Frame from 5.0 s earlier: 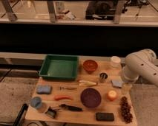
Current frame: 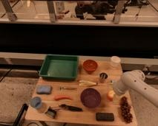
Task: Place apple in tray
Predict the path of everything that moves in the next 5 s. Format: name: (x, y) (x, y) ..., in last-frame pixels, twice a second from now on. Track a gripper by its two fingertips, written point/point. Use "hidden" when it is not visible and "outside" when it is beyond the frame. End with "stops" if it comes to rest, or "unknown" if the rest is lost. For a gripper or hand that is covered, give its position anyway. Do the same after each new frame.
red-yellow apple: (112, 95) (112, 95) (112, 95) (112, 95) (112, 95) (112, 94) (109, 91) (104, 88) (100, 84) (95, 81) (91, 77)
robot's right gripper: (114, 101)/(108, 84) (116, 104)/(110, 88) (116, 105)/(110, 88) (115, 103)/(109, 86) (114, 100)/(109, 87) (110, 94)/(109, 90) (111, 88)/(111, 87) (110, 81)/(110, 80) (98, 80)/(97, 79) (96, 78)/(96, 77) (90, 76)/(89, 75)

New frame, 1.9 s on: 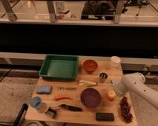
red-yellow apple: (112, 95) (112, 94) (110, 92) (105, 88) (101, 85) (96, 81) (92, 78) (89, 76) (87, 75) (85, 74) (83, 73)
robot's right gripper: (114, 101)/(109, 86) (111, 95)/(109, 89) (111, 89)/(111, 88) (112, 82)/(112, 81) (99, 80)/(99, 79) (96, 78)/(96, 77) (90, 76)/(90, 75) (88, 75)/(87, 74) (85, 72)/(84, 71) (80, 71)/(80, 70) (77, 70)/(76, 69)

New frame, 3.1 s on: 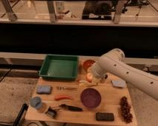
red-yellow apple: (91, 77) (89, 76) (87, 75) (85, 74) (83, 73) (80, 72) (78, 71) (76, 70) (74, 69) (72, 68) (70, 67)
robot's right gripper: (90, 76)/(89, 75) (86, 74)/(86, 73) (83, 72)/(83, 71) (80, 71)/(79, 70) (76, 69)/(76, 68) (73, 68)/(72, 67) (71, 67)/(71, 66) (70, 66)/(69, 66) stops

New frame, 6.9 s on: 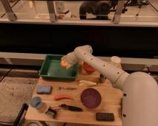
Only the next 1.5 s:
red-yellow apple: (64, 64) (63, 64) (62, 64) (63, 68)
robot's right gripper: (63, 63)/(63, 62) (63, 64)/(61, 60) (65, 68)/(58, 57) (65, 69)/(58, 57)

